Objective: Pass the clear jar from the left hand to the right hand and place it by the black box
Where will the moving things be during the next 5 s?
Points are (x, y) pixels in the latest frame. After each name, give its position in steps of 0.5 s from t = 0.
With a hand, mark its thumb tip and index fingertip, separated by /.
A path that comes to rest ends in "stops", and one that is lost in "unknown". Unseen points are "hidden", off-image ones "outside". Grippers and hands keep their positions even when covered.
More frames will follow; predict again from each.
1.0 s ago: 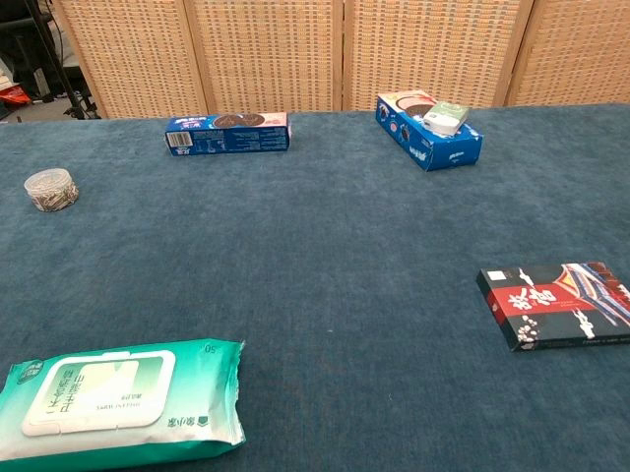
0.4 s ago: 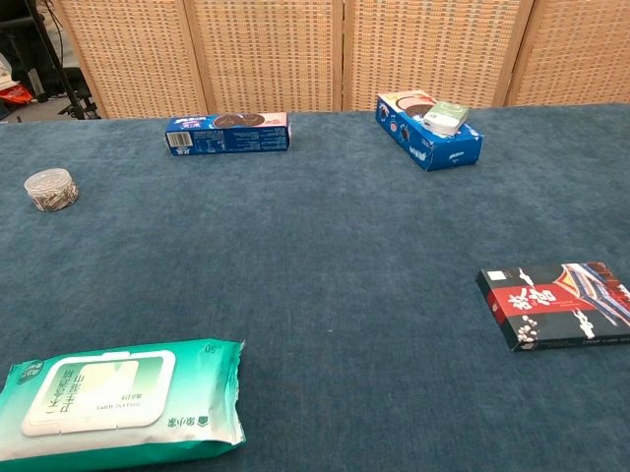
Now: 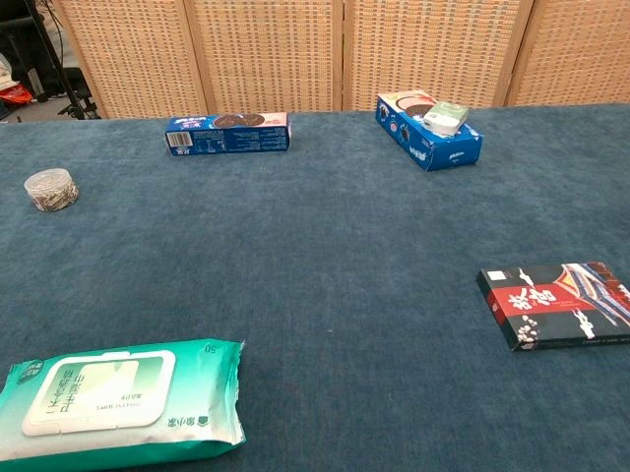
clear jar of paper clips: (51, 190) (51, 190) (51, 190) (50, 190) (99, 199) (198, 233) (310, 290) (361, 300) (374, 303) stops
left robot hand: outside outside (42, 205)/(64, 137) (49, 197)/(63, 170) (95, 209)/(115, 177) (182, 252)/(223, 209) (291, 314)/(342, 268) (342, 315)/(410, 243) (270, 236)/(348, 105) (10, 156)/(33, 12) outside
right robot hand: outside outside outside outside outside outside outside outside outside (628, 162)/(557, 37) (446, 309)/(337, 200)

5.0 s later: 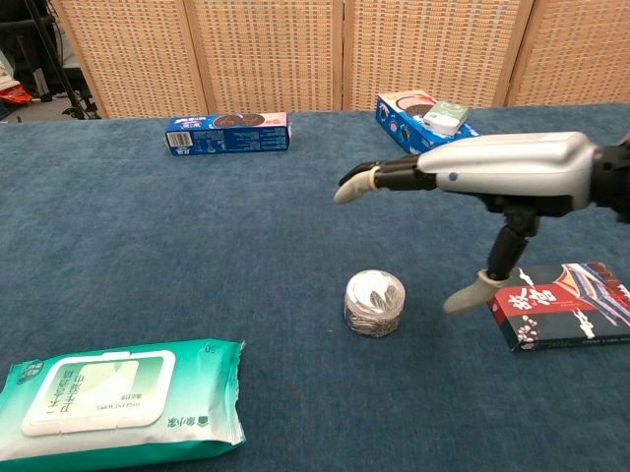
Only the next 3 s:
clear jar of paper clips: (374, 303) (374, 303) (369, 285) (455, 204) (487, 206) (489, 229) (487, 242)
right robot hand: (446, 309)/(337, 200) (388, 330)/(318, 254) (369, 319)/(336, 269) (448, 233)/(431, 193) (482, 231)/(465, 196) (488, 252)/(463, 216) (491, 264)/(458, 225)

